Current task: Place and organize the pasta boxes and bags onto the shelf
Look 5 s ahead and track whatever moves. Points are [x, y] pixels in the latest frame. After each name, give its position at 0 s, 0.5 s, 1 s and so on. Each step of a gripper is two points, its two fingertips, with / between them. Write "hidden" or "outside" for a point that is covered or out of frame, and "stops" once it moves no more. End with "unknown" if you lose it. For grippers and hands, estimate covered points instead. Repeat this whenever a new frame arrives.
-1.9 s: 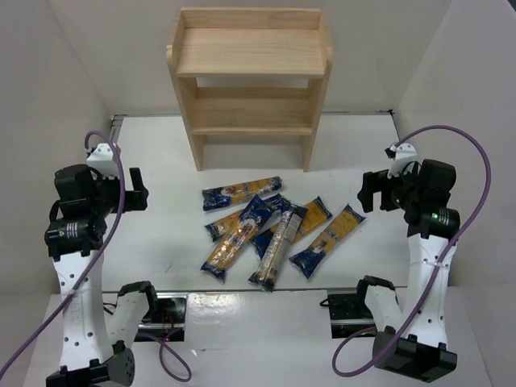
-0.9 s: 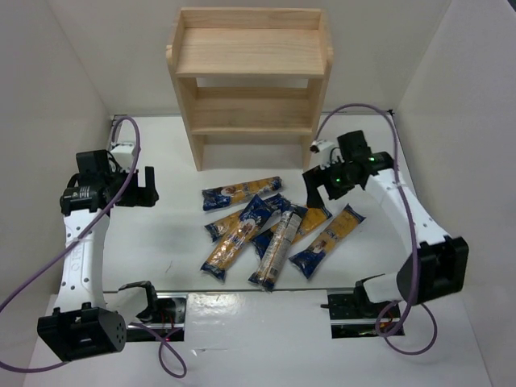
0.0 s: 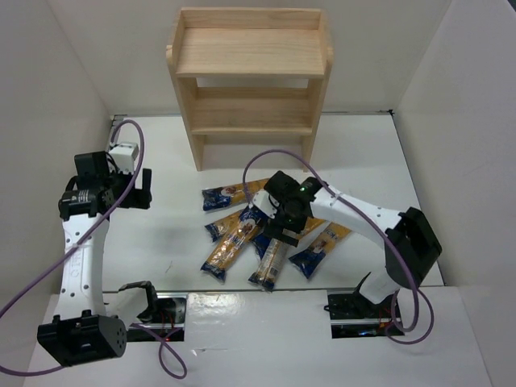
spaghetti bag with white label: [278, 247] [278, 247] [278, 247] [277, 248] [264, 225] [284, 217] [282, 225] [280, 225] [272, 189] [265, 153] [256, 119]
robot's left gripper: [120, 194]/[150, 197] [110, 194]/[143, 197] [104, 195]/[137, 198] [101, 196]/[134, 198] [100, 196]/[133, 198] [100, 196]/[133, 198] [100, 196]/[134, 198] [100, 196]/[134, 198] [100, 196]/[134, 197] [99, 180]/[132, 182] [99, 181]/[133, 183]
robot's right gripper: [290, 243]/[298, 218] [292, 242]/[291, 214] [287, 255]/[279, 229] [287, 257]/[276, 233] [273, 243]/[271, 231] [284, 214]/[288, 206] [283, 239]/[290, 224] [295, 238]/[297, 231] [281, 211]/[286, 202] [275, 161]/[282, 152] [266, 142]/[272, 131]

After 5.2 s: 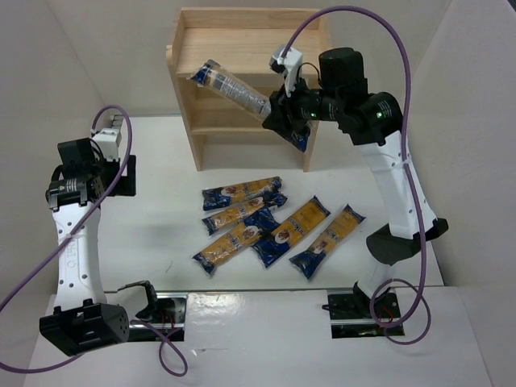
spaghetti bag with white label: [252, 104] [272, 82] [284, 57] [290, 45] [293, 47] [299, 42] [298, 45] [295, 51] [295, 53] [298, 59] [298, 59]
robot's right gripper: [263, 124]/[271, 113] [276, 101]/[287, 93] [292, 66]/[306, 59] [288, 63]/[302, 57] [293, 66]/[306, 61] [297, 62]/[310, 58] [297, 60]/[311, 56] [289, 54]/[313, 47] [290, 51]/[316, 43] [298, 62]/[325, 51] [299, 69]/[326, 57]

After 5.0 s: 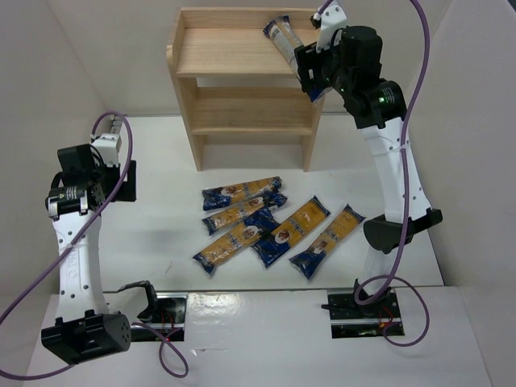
spaghetti bag with white label: [298, 59] [298, 57] [298, 57] [303, 59] [312, 63] [308, 60] stops
robot's left gripper: [100, 188]/[133, 189] [101, 188]/[134, 190] [101, 189]/[134, 191] [101, 190]/[135, 192] [101, 190]/[135, 192] [101, 191]/[135, 193] [102, 191]/[135, 193] [101, 191]/[135, 193] [101, 191]/[135, 193] [103, 191]/[136, 192] [109, 194]/[141, 195]
robot's right gripper: [299, 70]/[326, 58] [304, 72]/[315, 66] [303, 72]/[313, 67] [315, 77]/[326, 74] [317, 78]/[328, 76] [311, 73]/[321, 72] [306, 68]/[316, 67] [305, 68]/[316, 67] [297, 67]/[322, 64] [334, 98]/[367, 90] [361, 178]/[391, 176]

